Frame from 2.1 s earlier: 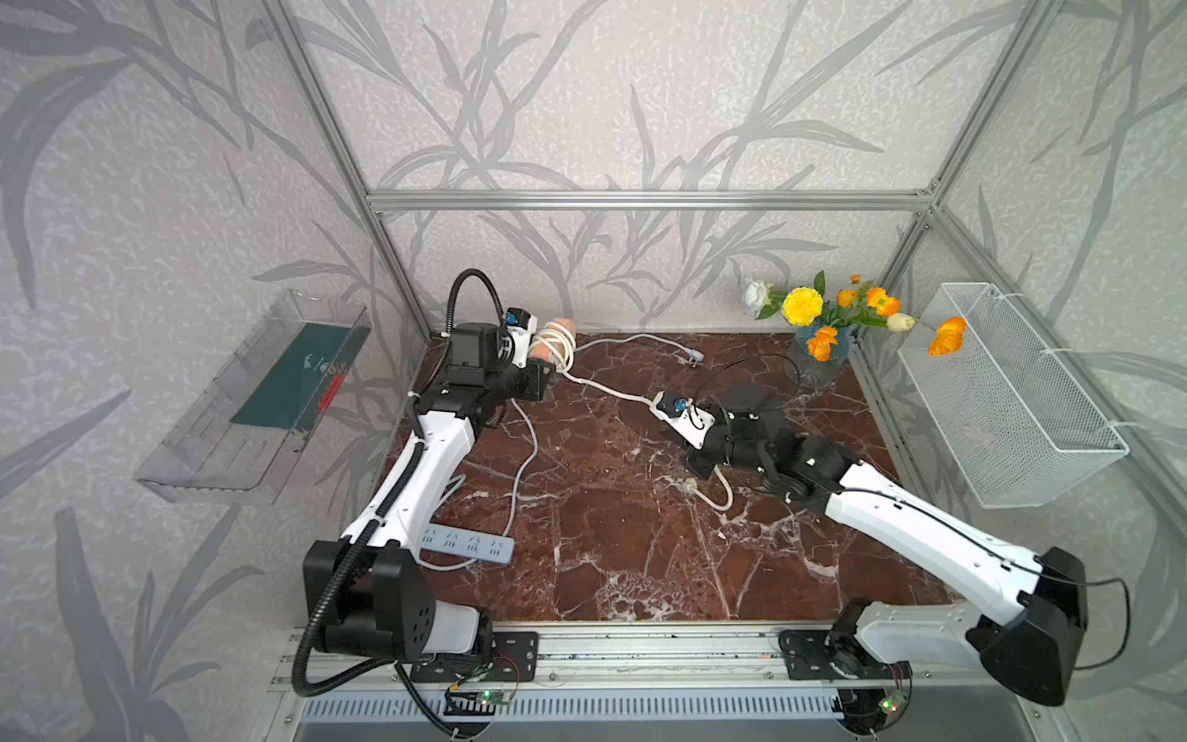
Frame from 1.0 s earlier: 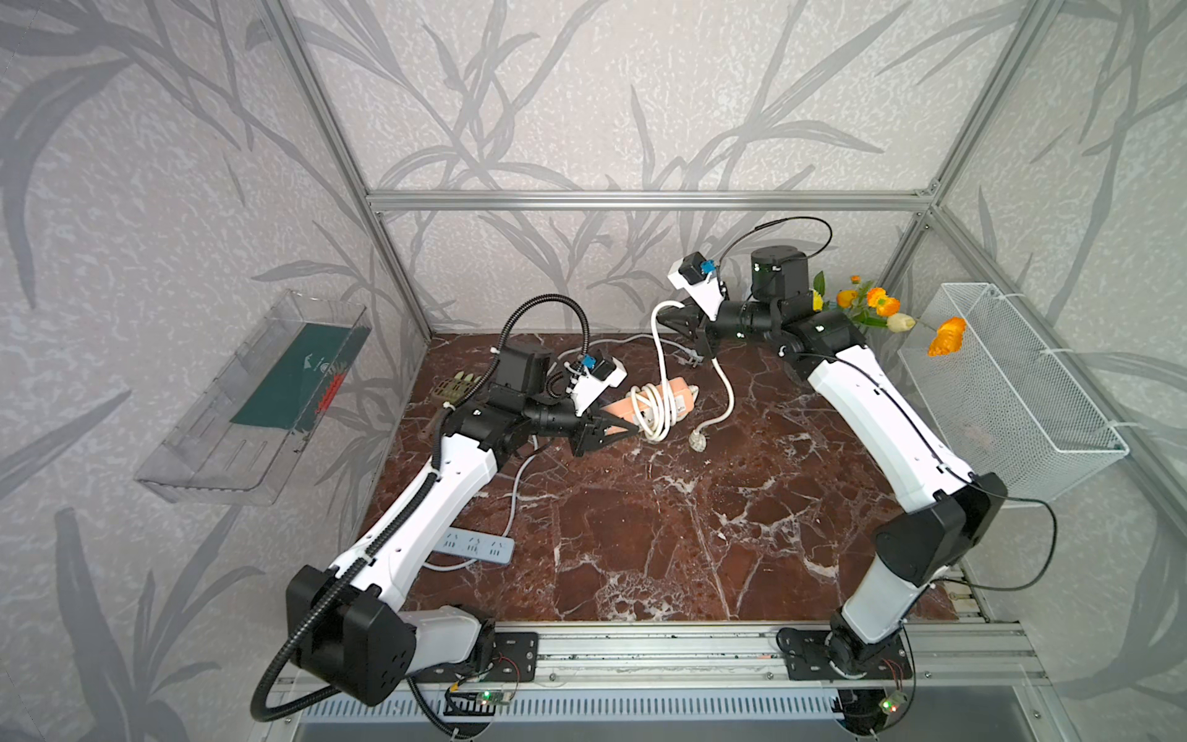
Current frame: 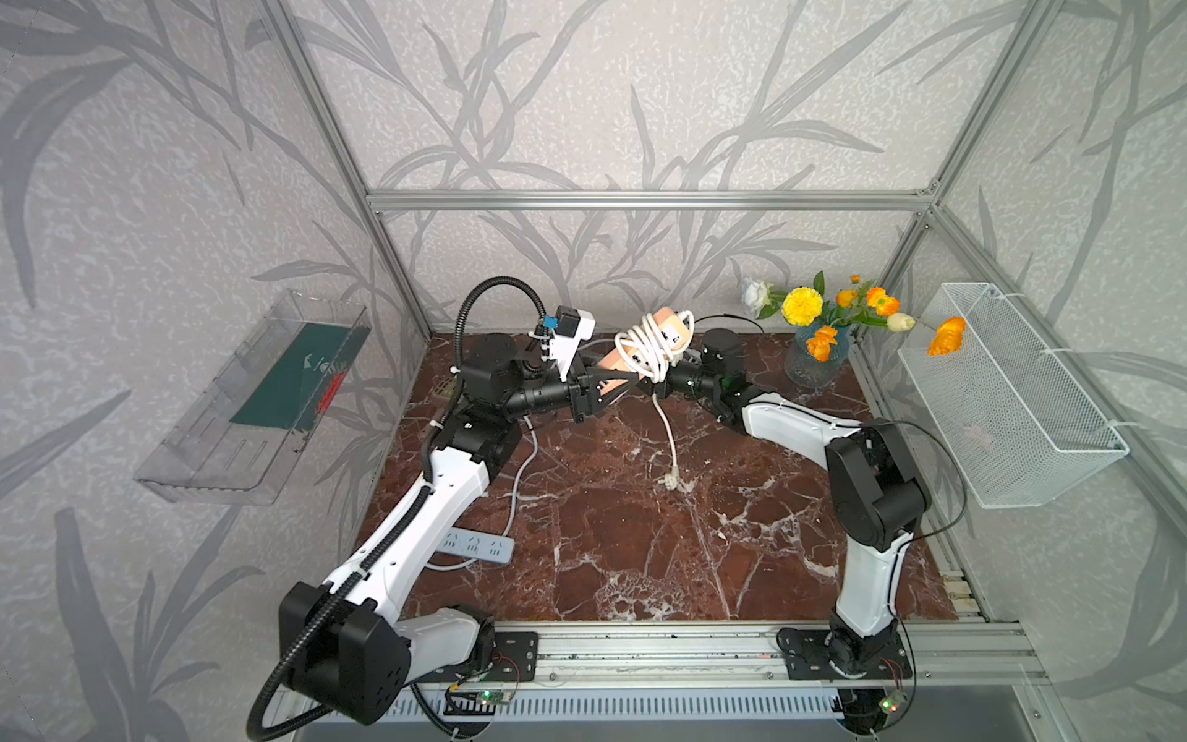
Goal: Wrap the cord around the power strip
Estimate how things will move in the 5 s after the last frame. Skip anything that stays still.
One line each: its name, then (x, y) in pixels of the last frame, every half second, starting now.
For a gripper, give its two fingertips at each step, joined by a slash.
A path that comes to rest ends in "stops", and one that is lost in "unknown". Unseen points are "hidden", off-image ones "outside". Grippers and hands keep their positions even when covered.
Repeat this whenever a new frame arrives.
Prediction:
orange power strip with cream cord: (642, 351) (630, 330) (628, 326) (626, 324) (625, 320) (617, 318) (555, 325) (605, 377) (644, 395) (650, 364) (648, 355)
robot's left gripper: (629, 365)/(635, 375) (618, 350)/(626, 359) (618, 348)/(625, 357) (613, 346)/(621, 355) (612, 342)/(620, 351) (603, 332)/(612, 338) (540, 343)/(552, 345) (590, 388)/(601, 395) (624, 410)/(632, 419) (633, 381)/(641, 388) (633, 370)/(641, 378)
robot's right gripper: (620, 370)/(629, 364) (615, 391)/(626, 386) (590, 392)/(603, 385) (638, 412)/(656, 408) (597, 388)/(616, 382) (599, 388)/(601, 387) (623, 443)/(625, 441) (631, 353)/(633, 350) (636, 335)/(638, 333) (630, 349)/(632, 347) (633, 363)/(635, 362)

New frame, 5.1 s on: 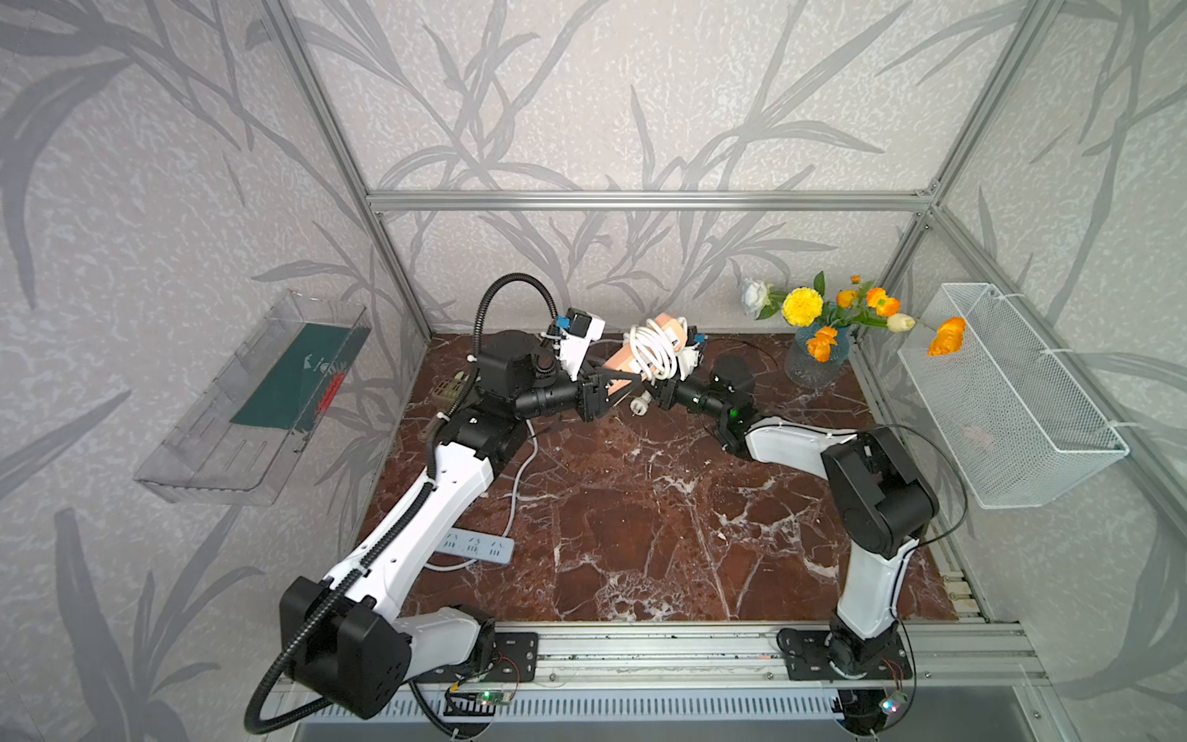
orange power strip with cream cord: (647, 354) (616, 364) (637, 407) (647, 462) (660, 484) (669, 484) (664, 471) (662, 467) (658, 457) (656, 443) (654, 430)
robot's left gripper: (630, 369)/(638, 377) (593, 380)/(605, 386) (618, 418)/(628, 425) (636, 478)/(644, 484) (644, 494)/(651, 500) (653, 496)/(659, 500) (649, 479)/(653, 481) (646, 483)/(651, 483) (643, 467)/(647, 464) (646, 458)/(650, 454) (643, 440)/(647, 435)
robot's right gripper: (634, 368)/(635, 368) (611, 442)/(613, 440) (642, 434)/(643, 431) (645, 459)/(644, 455) (652, 472)/(650, 469) (649, 459)/(648, 456) (661, 437)/(660, 423) (664, 443)/(664, 430) (671, 429)/(676, 408) (664, 413)/(675, 385) (679, 411)/(697, 380)

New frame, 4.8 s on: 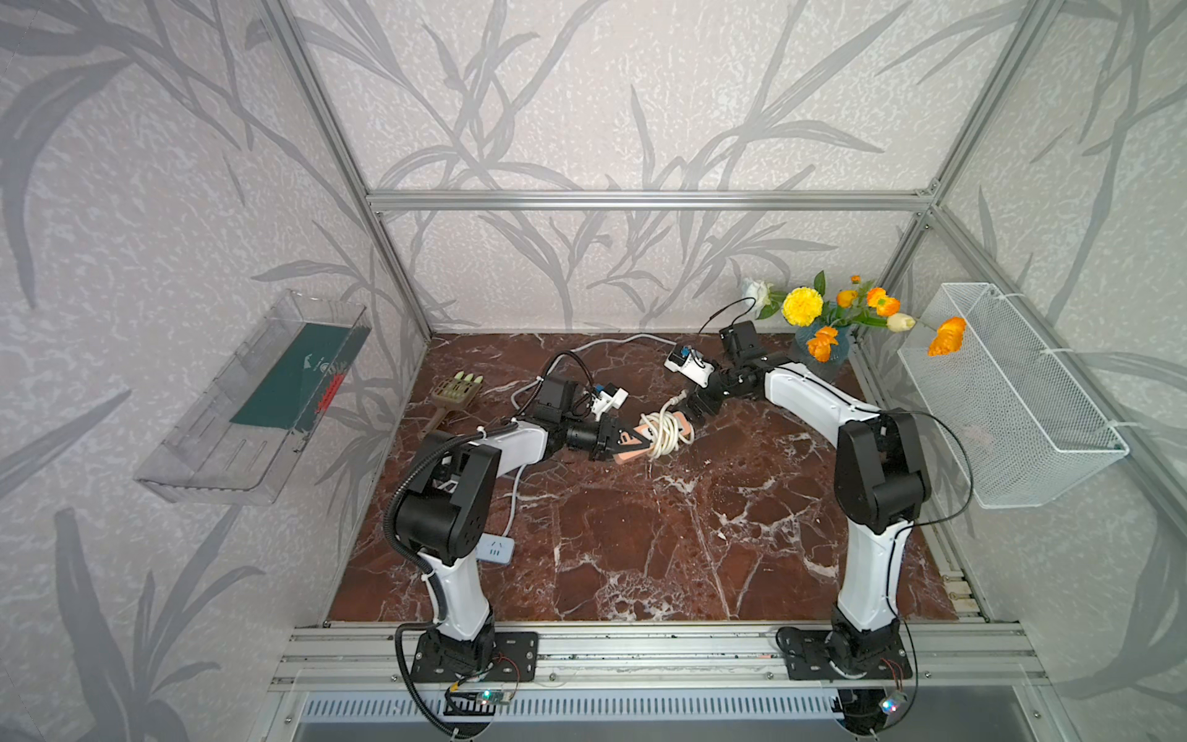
orange power strip with cream cord: (655, 438) (653, 414) (651, 411) (650, 407) (661, 424) (666, 429) (670, 433) (670, 438) (679, 453) (730, 464) (761, 479)
robot's left gripper: (644, 449)/(648, 444) (645, 430)/(647, 424) (643, 427)/(646, 420) (640, 424)/(643, 417) (659, 431)/(663, 425) (665, 436)/(669, 430) (666, 441)/(670, 435) (667, 445)/(672, 439) (662, 459)/(674, 449) (640, 450)/(654, 444) (621, 438)/(634, 432)
robot's right gripper: (672, 414)/(687, 382) (682, 401)/(705, 373) (689, 408)/(719, 386) (704, 414)/(738, 403) (668, 405)/(702, 397) (670, 411)/(700, 405) (673, 421)/(689, 417) (680, 423)/(689, 420) (693, 438)/(702, 436) (733, 451)/(742, 448) (774, 469)/(784, 467)

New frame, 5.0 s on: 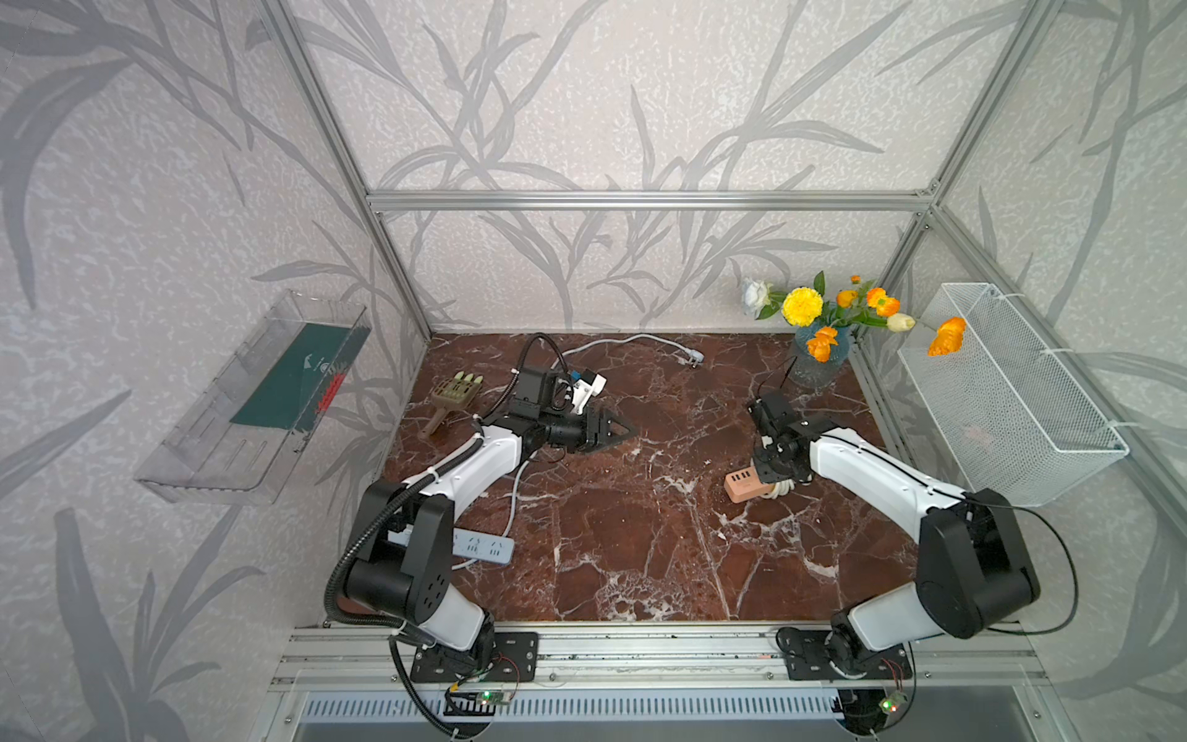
orange power strip with cream cord: (762, 480) (760, 475) (746, 447) (738, 438) stops
pale blue power strip with white cord: (451, 542) (451, 542) (451, 542) (451, 542) (451, 542) (451, 542) (455, 540) (528, 463) (612, 390) (611, 409) (607, 410)
robot's left gripper: (621, 438)/(634, 432) (618, 435)/(632, 429) (618, 435)/(631, 429) (614, 430)/(628, 423) (545, 423)/(566, 413) (451, 421)/(479, 404) (440, 404)/(469, 386) (462, 379)/(491, 364) (555, 427)/(575, 409) (580, 414)/(596, 398) (585, 398)/(602, 384)
robot's right gripper: (774, 469)/(784, 467) (768, 471)/(791, 466) (765, 461)/(796, 456) (762, 450)/(794, 444) (670, 448)/(699, 437) (501, 568)/(517, 529) (469, 567)/(483, 530) (534, 518)/(548, 502) (596, 424)/(615, 420) (609, 430)/(628, 425) (605, 445)/(625, 438)

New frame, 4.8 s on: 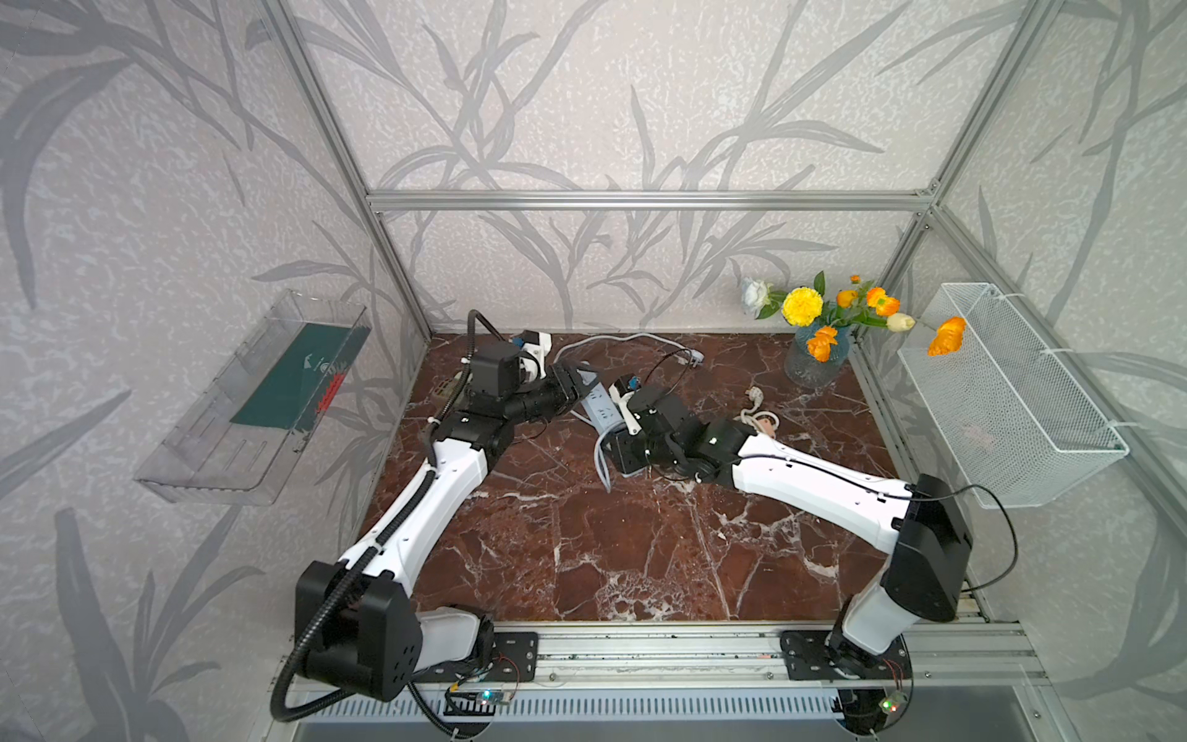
pale blue power strip with white cord: (606, 417) (608, 401) (600, 400) (586, 398) (563, 407) (599, 416) (606, 421) (603, 418) (604, 408) (613, 389) (598, 345)
robot's left gripper: (587, 388)/(602, 372) (576, 411)/(596, 395) (593, 392)/(601, 385) (592, 390)/(599, 384) (551, 382)/(561, 379) (610, 394)/(616, 396) (618, 400)/(622, 401) (608, 416)/(617, 417) (604, 428)/(612, 429) (607, 424)/(611, 425) (584, 388)/(590, 386)
robot's right gripper: (604, 444)/(624, 436) (608, 434)/(628, 427) (593, 440)/(613, 435) (589, 441)/(608, 436) (646, 432)/(674, 427) (597, 372)/(611, 372) (596, 370)/(602, 371) (604, 353)/(608, 355) (608, 342)/(611, 344) (619, 324)/(622, 327) (634, 342)/(643, 349)

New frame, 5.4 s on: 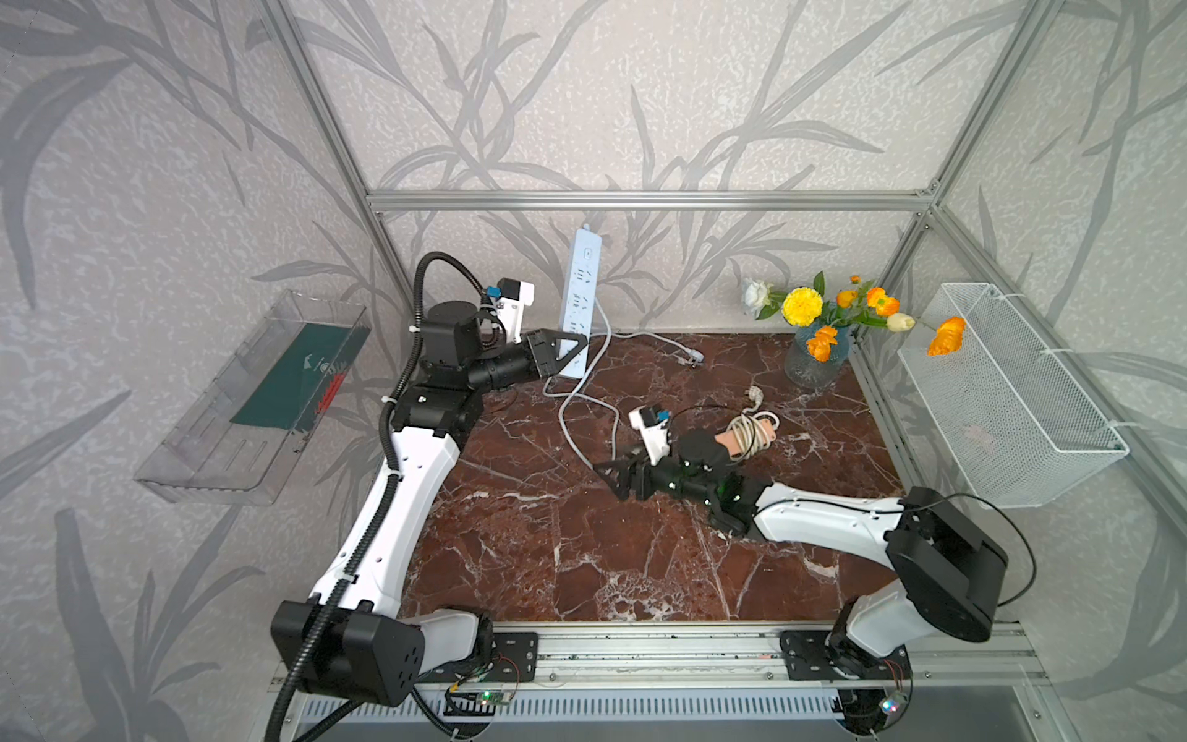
pale blue power strip with white cord: (581, 304) (576, 293) (525, 304) (571, 371) (625, 427) (652, 420) (649, 377) (640, 347) (625, 326) (617, 353) (630, 400)
robot's left gripper: (577, 342)/(584, 340) (578, 330)/(585, 328) (525, 339)/(537, 336) (543, 408)/(554, 412) (600, 469)/(606, 480) (617, 448)/(622, 463) (619, 408)/(625, 422) (612, 382)/(620, 395) (594, 363)/(605, 374) (493, 380)/(506, 384) (565, 433)/(574, 442)
robot's right gripper: (597, 464)/(622, 447) (569, 437)/(593, 418) (596, 473)/(597, 470) (611, 446)/(611, 442) (642, 343)/(642, 340) (648, 344)/(649, 341) (620, 376)/(626, 366) (602, 397)/(618, 383) (605, 398)/(607, 396) (641, 428)/(642, 426) (627, 310)/(629, 307)

